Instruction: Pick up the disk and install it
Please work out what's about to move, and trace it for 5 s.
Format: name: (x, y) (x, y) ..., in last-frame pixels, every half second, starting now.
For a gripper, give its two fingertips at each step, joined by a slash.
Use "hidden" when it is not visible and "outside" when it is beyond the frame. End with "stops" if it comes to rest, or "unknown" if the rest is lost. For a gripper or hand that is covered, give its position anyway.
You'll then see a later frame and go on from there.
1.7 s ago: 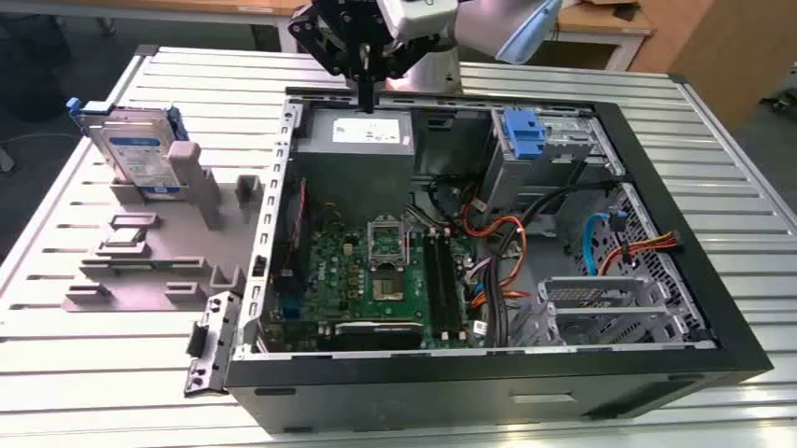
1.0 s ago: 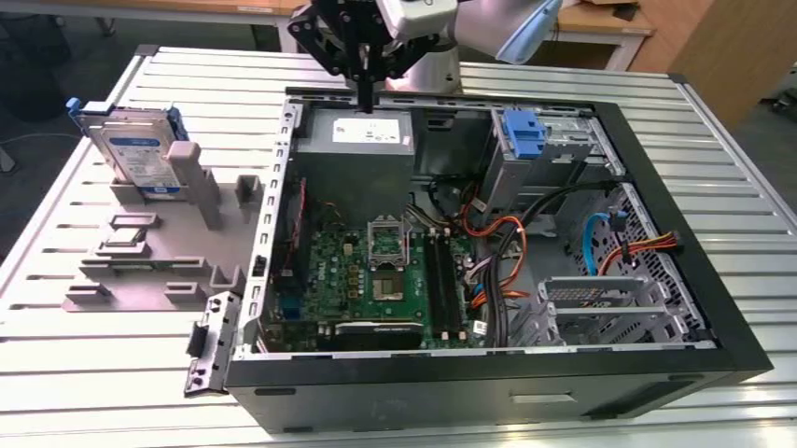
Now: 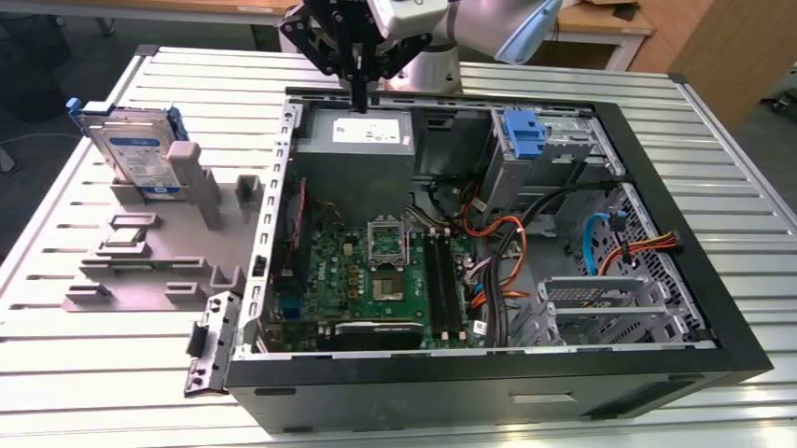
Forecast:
gripper: (361, 108)/(361, 108) (359, 108)/(359, 108) (358, 108)/(358, 108) (357, 108)/(356, 108) (355, 108)/(355, 108) (354, 108)/(354, 108) (352, 108)/(352, 108) (350, 108)/(350, 108) stops

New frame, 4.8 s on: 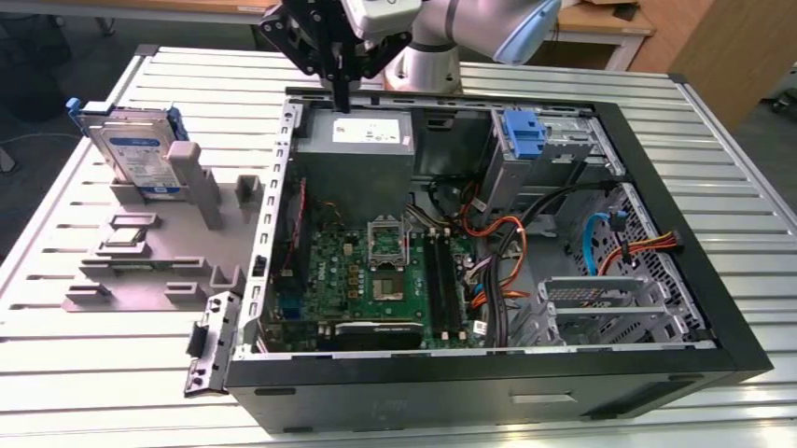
gripper: (345, 108)/(345, 108) (343, 108)/(342, 108) (340, 108)/(340, 108) (338, 108)/(338, 108) (336, 108)/(336, 108) (334, 108)/(334, 108) (332, 108)/(331, 108) (330, 108)/(329, 108) stops

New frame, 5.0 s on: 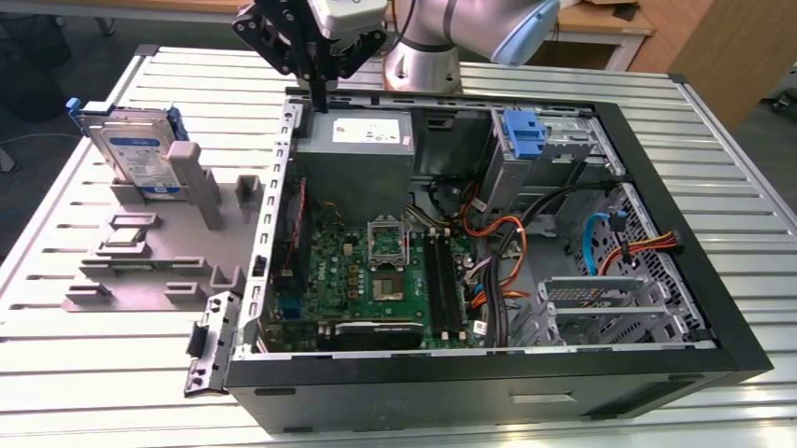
gripper: (324, 108)/(323, 108) (322, 108)/(321, 108) (320, 108)/(319, 108) (317, 108)/(316, 108) (313, 108)/(313, 108) (308, 108)/(308, 108) (304, 107)/(304, 107) (304, 107)/(303, 107) (302, 107)/(302, 107) stops

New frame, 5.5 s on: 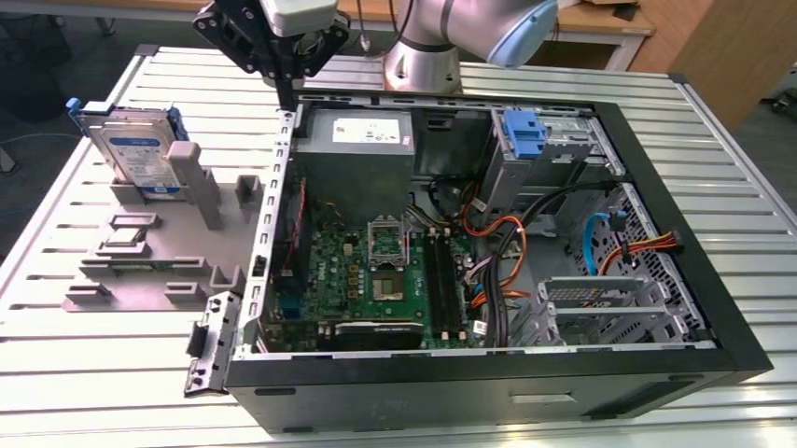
gripper: (293, 107)/(293, 107) (290, 107)/(290, 107) (287, 107)/(287, 107) (284, 107)/(284, 107) (281, 107)/(281, 107) (279, 107)/(278, 106) (276, 106)/(276, 106) (276, 106)/(275, 106) (274, 106)/(273, 106) (270, 106)/(270, 106) (267, 106)/(267, 106)

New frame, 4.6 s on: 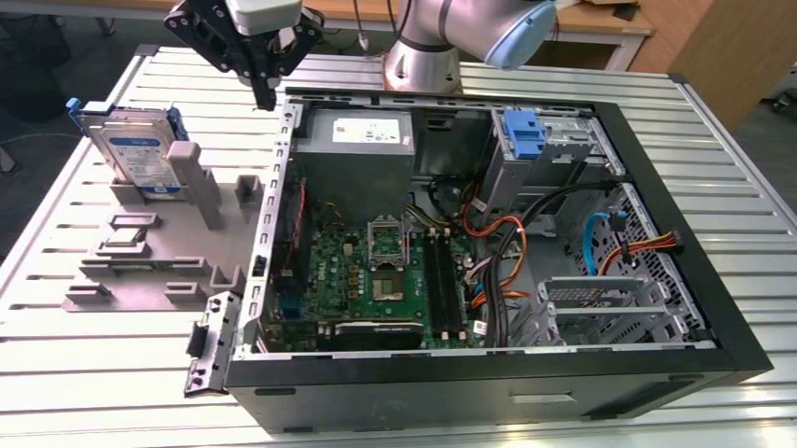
gripper: (270, 106)/(270, 106) (266, 106)/(266, 106) (263, 106)/(263, 106) (260, 106)/(260, 106) (257, 105)/(256, 105) (252, 101)/(252, 101) (242, 98)/(242, 98) (231, 97)/(231, 97) (224, 97)/(224, 97) stops

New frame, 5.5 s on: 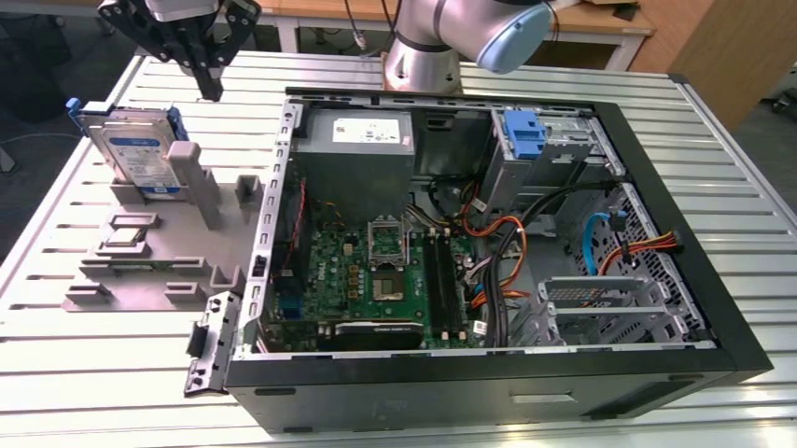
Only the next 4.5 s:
gripper: (216, 97)/(216, 97) (211, 96)/(211, 96) (201, 96)/(201, 96) (186, 96)/(186, 96) (176, 93)/(176, 93) (175, 92)/(174, 92) (170, 92)/(170, 92) (162, 90)/(162, 90) (155, 87)/(155, 87) (146, 86)/(145, 86)

